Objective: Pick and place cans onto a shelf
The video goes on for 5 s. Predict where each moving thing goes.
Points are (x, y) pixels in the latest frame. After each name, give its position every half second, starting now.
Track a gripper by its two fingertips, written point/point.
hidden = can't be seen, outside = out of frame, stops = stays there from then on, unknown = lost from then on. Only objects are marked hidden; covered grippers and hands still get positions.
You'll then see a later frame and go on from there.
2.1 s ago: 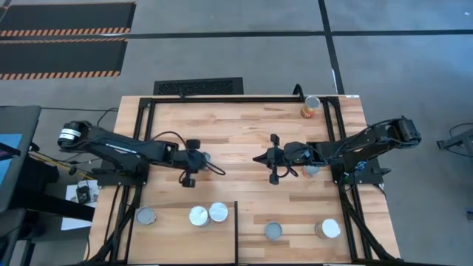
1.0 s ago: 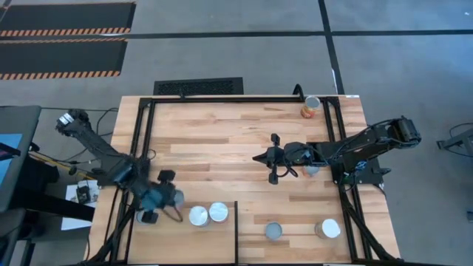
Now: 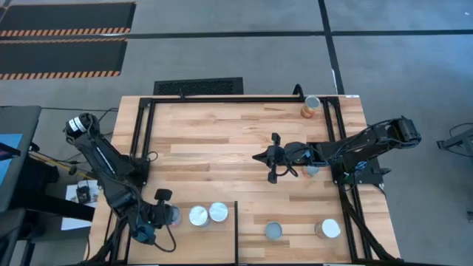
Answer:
robot's left gripper: (171, 222)/(171, 222) (172, 221)/(171, 224) (172, 221)/(171, 224) (176, 214)/(175, 217) (187, 203)/(187, 203) (199, 183)/(199, 183) (201, 165)/(201, 165) stops
robot's right gripper: (252, 158)/(253, 157) (252, 158)/(253, 157) (252, 158)/(253, 157) (252, 158)/(253, 157) (252, 158)/(252, 157) (250, 166)/(250, 165) (266, 181)/(266, 181) (294, 201)/(296, 198) (318, 221)/(327, 216) (322, 232)/(331, 228) (321, 226)/(322, 225)

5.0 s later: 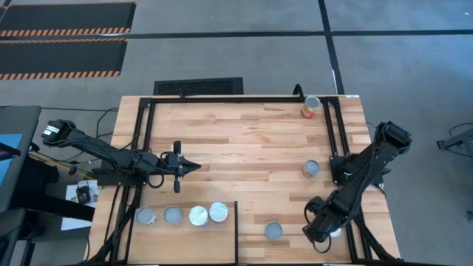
tall can with colourful label: (329, 228) (302, 213) (260, 187) (234, 168) (220, 156) (205, 143) (207, 141) (205, 145) (204, 149) (207, 149) (208, 152)
robot's left gripper: (201, 166)/(201, 166) (201, 166)/(201, 166) (201, 165)/(201, 165) (201, 165)/(201, 165) (204, 147)/(205, 150) (204, 135)/(210, 143) (206, 134)/(212, 144) (205, 139)/(207, 144) (203, 141)/(207, 150) (204, 142)/(208, 153) (206, 149)/(208, 156)
robot's right gripper: (321, 226)/(322, 225) (301, 204)/(301, 204) (263, 168)/(263, 168) (250, 164)/(250, 164) (242, 156)/(242, 155) (241, 157)/(241, 157) (241, 163)/(241, 163) (244, 161)/(244, 161) (243, 162)/(243, 161) (243, 162)/(243, 162) (235, 164)/(235, 164)

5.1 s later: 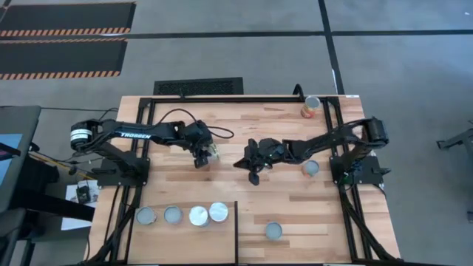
tall can with colourful label: (208, 152) (211, 155) (210, 156) (209, 156) (210, 156) (218, 158) (240, 162) hidden hidden (231, 163) (231, 163)
robot's left gripper: (207, 149)/(209, 156) (212, 152)/(212, 159) (212, 151)/(213, 158) (212, 151)/(213, 158) (209, 140)/(211, 147) (199, 142)/(199, 145) (197, 145)/(197, 145) (198, 146)/(198, 146) (199, 148)/(199, 148) (199, 151)/(199, 151) (205, 155)/(205, 155)
robot's right gripper: (233, 165)/(233, 164) (225, 156)/(227, 153) (219, 158)/(220, 154) (219, 156)/(219, 156) (219, 158)/(219, 158) (228, 159)/(228, 159) (246, 163)/(246, 163) (237, 165)/(237, 164) (235, 166)/(233, 163) (235, 169)/(232, 163) (245, 164)/(244, 163)

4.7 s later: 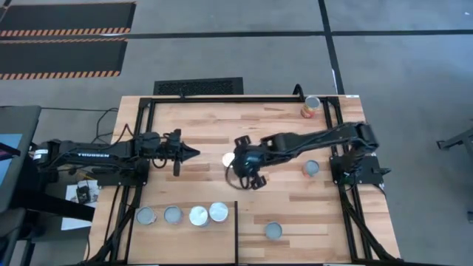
tall can with colourful label: (231, 163) (231, 163) (231, 163) (231, 162) (233, 162) (228, 158) (218, 158) (208, 180) (199, 217) (197, 253) (202, 250)
robot's left gripper: (200, 153)/(200, 153) (212, 157)/(212, 157) (225, 161)/(224, 168) (229, 159)/(227, 167) (229, 160)/(228, 166) (228, 162)/(228, 162) (216, 157)/(216, 157) (203, 174)/(203, 174) (188, 222)/(188, 222) (192, 264)/(192, 264) (200, 260)/(200, 260)
robot's right gripper: (239, 167)/(238, 163) (247, 162)/(247, 162) (251, 164)/(251, 163) (252, 164)/(252, 163) (252, 164)/(252, 163) (252, 164)/(252, 163) (252, 165)/(252, 164) (251, 165)/(251, 164) (251, 165)/(251, 164) (250, 165)/(250, 164) (251, 172)/(251, 171)

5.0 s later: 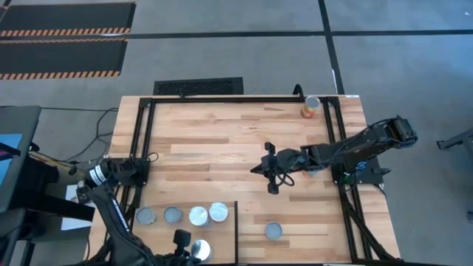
tall can with colourful label: (202, 250) (201, 243) (201, 237) stops
robot's left gripper: (200, 260)/(200, 260) (203, 249)/(203, 249) (203, 245)/(203, 246) (202, 243)/(202, 247) (201, 247)/(201, 248) (201, 241)/(201, 241) (198, 235)/(198, 235) (196, 241)/(196, 241) (198, 258)/(198, 258) outside outside
robot's right gripper: (251, 172)/(251, 171) (251, 178)/(251, 177) (252, 179)/(252, 178) (252, 179)/(252, 178) (253, 183)/(253, 182) (254, 186)/(254, 185) (254, 186)/(254, 185) (255, 190)/(255, 189) (276, 221)/(276, 220) (278, 243)/(275, 232) (276, 235)/(275, 233)

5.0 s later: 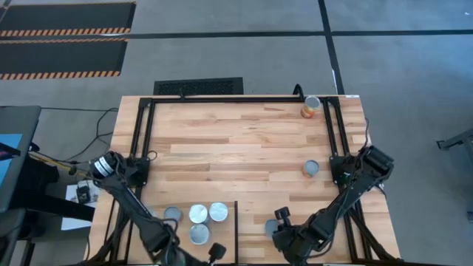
short can with grey lid: (273, 228) (273, 226) (253, 180) hidden hidden (211, 166) (210, 165) (210, 165) (208, 164) (205, 163) (184, 188)
robot's left gripper: outside (226, 242)/(226, 242) (204, 173)/(204, 173) (195, 164)/(195, 164) (194, 164)/(194, 164) (195, 167)/(195, 167) (201, 167)/(201, 167) (206, 166)/(206, 169) (209, 165)/(209, 171) (207, 165)/(207, 165) (184, 186)/(184, 186)
robot's right gripper: (276, 235)/(275, 233) (273, 232)/(273, 232) (255, 186)/(255, 186) (226, 164)/(226, 164) (214, 169)/(213, 167) (211, 170)/(208, 161) (229, 153)/(229, 153) (244, 162)/(244, 162) (246, 169)/(246, 168) stops

